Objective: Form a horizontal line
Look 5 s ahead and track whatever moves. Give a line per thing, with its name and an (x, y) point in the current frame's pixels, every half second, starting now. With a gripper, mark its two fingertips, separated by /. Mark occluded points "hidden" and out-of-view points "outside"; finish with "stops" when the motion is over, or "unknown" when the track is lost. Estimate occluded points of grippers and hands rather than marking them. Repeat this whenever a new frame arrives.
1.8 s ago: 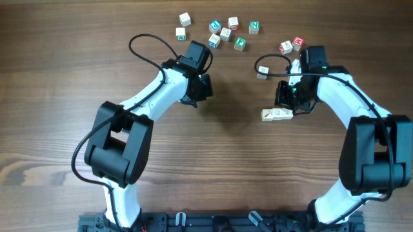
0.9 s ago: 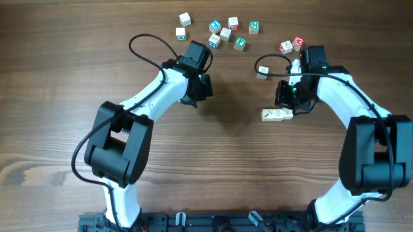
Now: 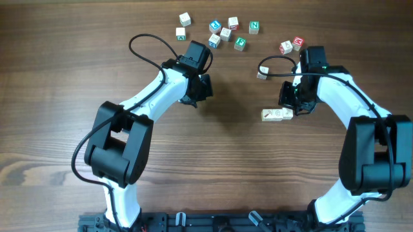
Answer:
robot's left gripper: (202, 95)/(202, 95) (202, 95)/(202, 95) (202, 95)/(202, 95) (202, 95)/(202, 95) (202, 95)/(202, 95) (202, 95)/(202, 95) (202, 95)/(202, 95) (202, 95)/(202, 95) (193, 91)/(194, 91) (143, 94)/(143, 94) (85, 140)/(128, 130)
robot's right gripper: (284, 104)/(284, 104) (284, 102)/(284, 102) (300, 109)/(300, 110) (299, 112)/(299, 112) (296, 113)/(296, 113) (295, 113)/(295, 114) (293, 113)/(293, 113) (292, 111)/(293, 111) (303, 97)/(303, 97) (329, 55)/(330, 56) (334, 59)/(371, 75)

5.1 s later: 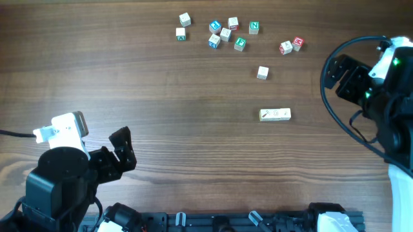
robot's right gripper: (332, 59)/(369, 76) (311, 80)/(344, 94) (305, 65)/(337, 75) (328, 105)/(378, 89) (324, 117)/(376, 101) (312, 122)/(356, 109) (308, 114)/(342, 114) (306, 117)/(340, 118) stops

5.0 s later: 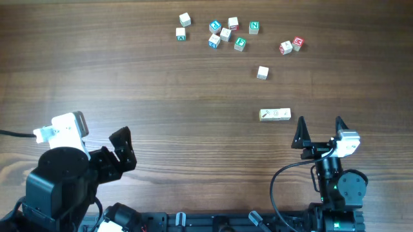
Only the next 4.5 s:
robot's left gripper: (85, 140)/(128, 129) (90, 120)/(125, 104) (98, 127)/(129, 116) (99, 127)/(129, 118) (107, 125)/(139, 120) stops

